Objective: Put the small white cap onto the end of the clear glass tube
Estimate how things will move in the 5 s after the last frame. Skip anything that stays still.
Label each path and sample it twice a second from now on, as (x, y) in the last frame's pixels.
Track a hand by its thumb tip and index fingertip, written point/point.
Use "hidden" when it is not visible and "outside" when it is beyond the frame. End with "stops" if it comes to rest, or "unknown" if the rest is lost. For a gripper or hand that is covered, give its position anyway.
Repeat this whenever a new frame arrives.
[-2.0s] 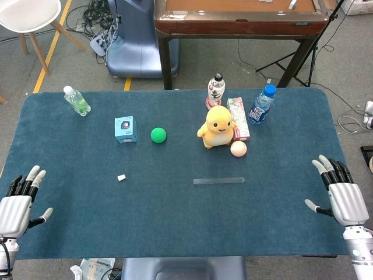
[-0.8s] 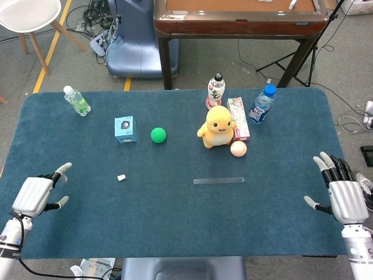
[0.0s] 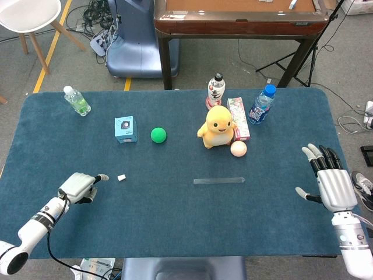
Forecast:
left robot hand: (96, 190)/(107, 178) (103, 189)/(114, 179) (106, 188)/(117, 179) (111, 187)/(121, 179) (112, 183)/(123, 172) (115, 179)/(123, 163) (125, 178)/(128, 168) (127, 176)/(129, 168) (127, 176)/(128, 169) stops
right robot hand: (296, 188)/(302, 148) (300, 191)/(307, 150) (301, 191)/(310, 151) (304, 192)/(314, 152) (306, 192)/(316, 153) (305, 193)/(314, 153) (306, 193)/(316, 154) (307, 194)/(318, 154) (308, 194)/(319, 154) stops

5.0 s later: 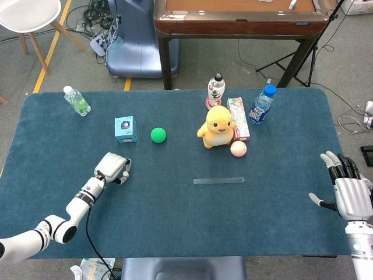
small white cap: (126, 174) (127, 171) (119, 174) (116, 179) (115, 183) (114, 183) (115, 183) (115, 182) (113, 174) (115, 160) (123, 166)
clear glass tube: (219, 181) (219, 181) (219, 181) (219, 181) (219, 181) (219, 181) (219, 181) (219, 181) (213, 179) (189, 177) (174, 177)
left robot hand: (126, 177)/(127, 171) (126, 174)/(128, 168) (119, 178)/(120, 171) (115, 183)/(117, 176) (114, 187)/(116, 179) (114, 187)/(116, 180) (114, 187)/(116, 180) (114, 186)/(116, 178) (112, 178)/(114, 170) (113, 164)/(114, 156) (121, 170)/(123, 161)
right robot hand: (309, 194)/(321, 155) (304, 194)/(312, 154) (259, 187)/(252, 151) (235, 186)/(229, 164) (220, 187)/(215, 172) (214, 185)/(212, 174) (214, 185)/(212, 176) (214, 185)/(214, 177) (206, 183)/(207, 175) (178, 180)/(180, 172) (163, 180)/(164, 171)

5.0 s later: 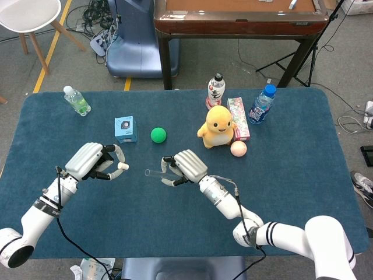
small white cap: (123, 166) (130, 168) (134, 169) (135, 170) (136, 171) (137, 171) (138, 171) (138, 171) (145, 172) (167, 174) (177, 174)
clear glass tube: (174, 177) (171, 176) (168, 177) (167, 177) (167, 177) (166, 177) (166, 176) (167, 176) (176, 175) (195, 174) (202, 174)
left robot hand: (121, 170)/(123, 161) (129, 172)/(130, 164) (133, 173)/(134, 165) (134, 174)/(135, 165) (135, 175)/(137, 166) (136, 176)/(138, 166) (137, 176)/(139, 167) (137, 177)/(142, 164) (132, 177)/(141, 141) (122, 175)/(129, 140) (118, 178)/(125, 142)
right robot hand: (163, 180)/(164, 171) (160, 179)/(161, 171) (157, 180)/(158, 171) (156, 180)/(157, 172) (155, 180)/(156, 172) (154, 180)/(156, 171) (154, 179)/(156, 171) (155, 178)/(157, 170) (165, 179)/(167, 171) (188, 178)/(189, 171) (198, 178)/(198, 169)

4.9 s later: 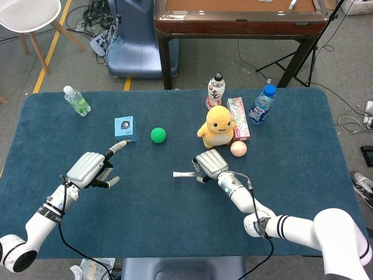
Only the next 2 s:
left robot hand: (118, 178)/(125, 142) (118, 178)/(124, 143) (109, 178)/(114, 143) (82, 183)/(84, 152) (69, 200)/(69, 170)
right robot hand: (198, 178)/(199, 170) (200, 177)/(195, 162) (212, 172)/(203, 150) (266, 177)/(264, 153) (285, 189)/(284, 165)

